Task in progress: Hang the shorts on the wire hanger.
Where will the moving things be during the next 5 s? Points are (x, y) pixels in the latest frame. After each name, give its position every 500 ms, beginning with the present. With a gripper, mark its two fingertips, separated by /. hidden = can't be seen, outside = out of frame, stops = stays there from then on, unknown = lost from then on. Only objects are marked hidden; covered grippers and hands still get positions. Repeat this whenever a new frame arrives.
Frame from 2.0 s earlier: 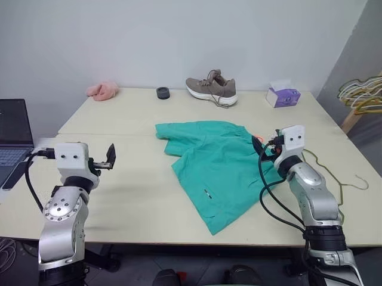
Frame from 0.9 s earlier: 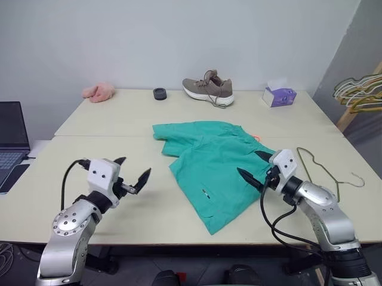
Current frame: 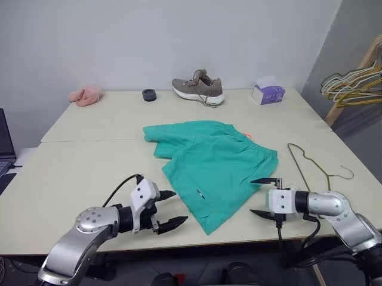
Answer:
teal shorts: (211, 165) (207, 165) (200, 160) (197, 164) (195, 165) (194, 164) (188, 160) (189, 164) (192, 173) (197, 197) (199, 207)
olive green wire hanger: (317, 176) (312, 175) (318, 179) (324, 182) (322, 180) (320, 179) (315, 177) stops
left gripper: (177, 193)/(188, 216) (159, 195)/(174, 217) (137, 186)/(153, 207) (145, 189)/(160, 211) (158, 200)/(171, 223) (160, 201)/(168, 219) (148, 192)/(151, 199) (147, 200)/(149, 204) (150, 216)/(152, 218) (154, 247)/(155, 259) (158, 251)/(158, 278)
right gripper: (250, 182)/(249, 210) (221, 191)/(224, 210) (182, 192)/(183, 195) (185, 199)/(191, 218) (208, 191)/(213, 216) (225, 178)/(229, 202) (232, 170)/(235, 188) (238, 181)/(240, 186) (248, 195)/(249, 198) (254, 214)/(260, 225) (249, 218)/(262, 241)

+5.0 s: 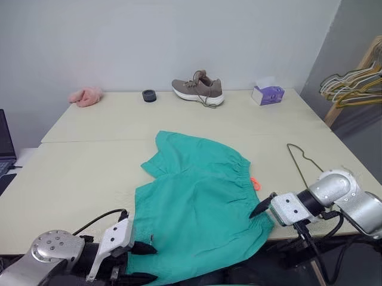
teal shorts: (199, 207) (200, 206) (194, 207) (190, 207) stops
olive green wire hanger: (316, 176) (319, 179) (312, 175) (308, 173) (311, 172) (309, 171) (301, 166) (285, 151) (263, 136) (214, 137) (198, 143)
left gripper: (158, 251)/(158, 278) (171, 184)/(181, 215) (178, 170)/(186, 200) (182, 161)/(188, 190) (180, 163)/(187, 191) (178, 162)/(185, 191) (173, 158)/(182, 185) (160, 144)/(174, 166) (149, 131)/(167, 147) (154, 140)/(169, 156) (168, 167)/(176, 182)
right gripper: (249, 218)/(262, 241) (247, 168)/(243, 195) (294, 169)/(277, 181) (322, 169)/(297, 172) (328, 164)/(306, 165) (320, 175)/(312, 176) (308, 170)/(305, 171) (296, 151)/(294, 152) (277, 129)/(275, 131) (230, 127)/(229, 130) (213, 131)/(213, 133)

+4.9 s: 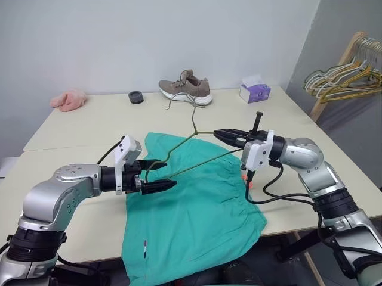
teal shorts: (189, 207) (189, 207) (189, 207) (189, 207) (189, 207) (189, 207) (187, 207) (184, 208) (176, 210) stops
olive green wire hanger: (198, 143) (196, 144) (195, 148) (199, 163) (199, 169) (207, 173) (243, 170) (280, 167) (278, 180) (270, 178) (276, 187)
left gripper: (167, 164)/(177, 182) (172, 178)/(173, 181) (171, 182)/(173, 185) (167, 187)/(168, 189) (167, 189)/(168, 192) (166, 188)/(168, 192) (158, 173)/(165, 185) (152, 160)/(163, 180) (154, 159)/(164, 179) (153, 164)/(163, 185) (155, 167)/(164, 188)
right gripper: (214, 131)/(213, 133) (211, 131)/(211, 133) (213, 127)/(209, 154) (230, 154)/(230, 183) (230, 170)/(230, 183) (236, 183)/(235, 186) (265, 194)/(264, 197) (294, 204)/(293, 206) (298, 217)/(297, 220) (290, 217)/(289, 219) (294, 227)/(294, 229)

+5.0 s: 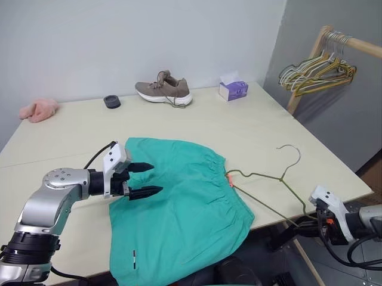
teal shorts: (176, 210) (173, 210) (171, 210) (171, 209) (174, 207) (173, 207) (174, 207) (176, 207) (179, 202) (174, 204) (172, 207)
olive green wire hanger: (276, 187) (259, 175) (249, 188) (261, 181) (269, 173) (271, 168) (261, 167) (250, 165) (237, 147) (209, 148) (197, 156)
left gripper: (155, 167)/(164, 188) (156, 169)/(165, 190) (155, 167)/(164, 189) (153, 166)/(162, 187) (150, 168)/(160, 188) (150, 166)/(161, 187) (145, 164)/(157, 184) (140, 162)/(153, 180) (138, 156)/(153, 174) (142, 136)/(155, 157) (151, 145)/(159, 170)
right gripper: (294, 227)/(294, 229) (278, 215)/(278, 217) (275, 223)/(275, 225) (282, 220)/(281, 222) (291, 211)/(291, 213) (288, 204)/(288, 206) (281, 203)/(280, 206) (270, 201)/(269, 203) (252, 182)/(251, 184) (233, 172)/(232, 175) (229, 168)/(228, 171)

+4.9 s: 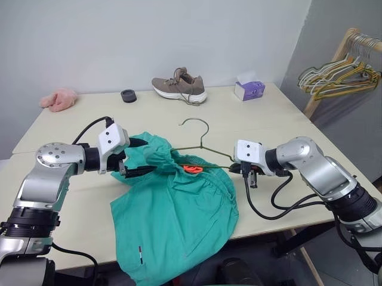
teal shorts: (172, 206) (170, 208) (168, 209) (166, 210) (164, 210) (173, 206) (183, 205) (186, 206) (187, 209) (190, 207) (190, 210)
olive green wire hanger: (198, 155) (192, 161) (190, 156) (187, 149) (183, 142) (179, 137) (181, 144) (182, 154) (183, 164) (186, 168) (189, 169)
left gripper: (149, 143)/(158, 167) (161, 153)/(167, 178) (162, 166)/(165, 178) (162, 175)/(163, 177) (160, 171)/(161, 173) (159, 171)/(160, 173) (155, 177)/(156, 179) (150, 182)/(151, 184) (149, 189)/(150, 191) (152, 192)/(153, 194) (156, 192)/(158, 194)
right gripper: (229, 167)/(229, 170) (227, 169)/(226, 172) (245, 164)/(246, 177) (256, 165)/(257, 188) (227, 185)/(225, 206) (224, 178)/(223, 186) (234, 165)/(234, 167) (234, 162)/(234, 165) (232, 165)/(231, 167) (226, 155)/(224, 167) (241, 159)/(238, 184)

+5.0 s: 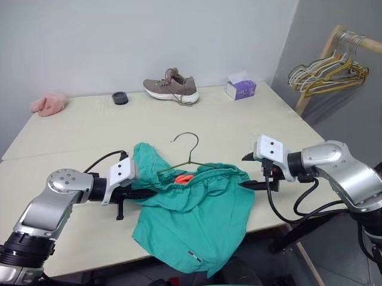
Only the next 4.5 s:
teal shorts: (190, 210) (189, 211) (188, 210) (190, 206) (210, 199) (277, 187) (333, 163) (357, 155) (358, 160) (356, 163)
olive green wire hanger: (189, 169) (190, 169) (190, 167) (197, 160) (235, 150) (324, 149) hidden hidden hidden hidden
left gripper: (156, 192)/(158, 194) (157, 193)/(158, 194) (153, 181)/(158, 188) (135, 159)/(147, 172) (132, 152)/(145, 165) (194, 143)/(204, 166) (238, 129)/(251, 156) (265, 118)/(279, 150) (282, 122)/(294, 158) (294, 132)/(304, 171)
right gripper: (241, 159)/(238, 184) (230, 168)/(228, 181) (223, 174)/(223, 179) (229, 176)/(228, 178) (257, 176)/(257, 178) (330, 184)/(329, 186) outside outside outside outside

